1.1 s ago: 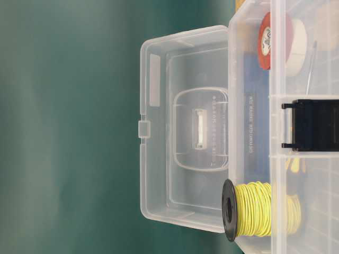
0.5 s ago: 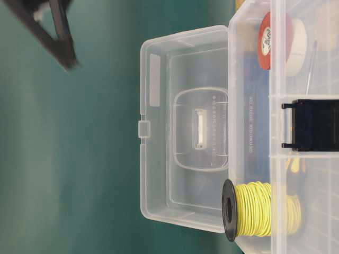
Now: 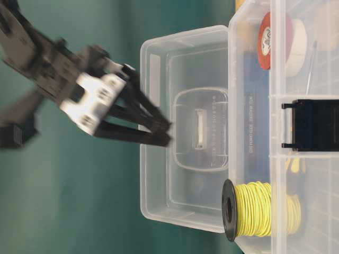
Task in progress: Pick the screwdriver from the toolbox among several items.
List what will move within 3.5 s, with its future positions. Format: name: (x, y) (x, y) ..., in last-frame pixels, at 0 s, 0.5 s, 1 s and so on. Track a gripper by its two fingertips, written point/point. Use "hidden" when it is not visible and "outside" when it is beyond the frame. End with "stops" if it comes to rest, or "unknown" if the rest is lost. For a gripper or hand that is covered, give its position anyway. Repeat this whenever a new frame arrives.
black and yellow screwdriver: (302, 127) (302, 127) (303, 126) (248, 119) (189, 112) hidden hidden hidden
black robot gripper: (169, 142)/(170, 126) (274, 160)/(270, 145) (303, 162)/(294, 153) (249, 158)/(246, 150) (190, 153)/(193, 146) outside outside (249, 130)/(251, 124)

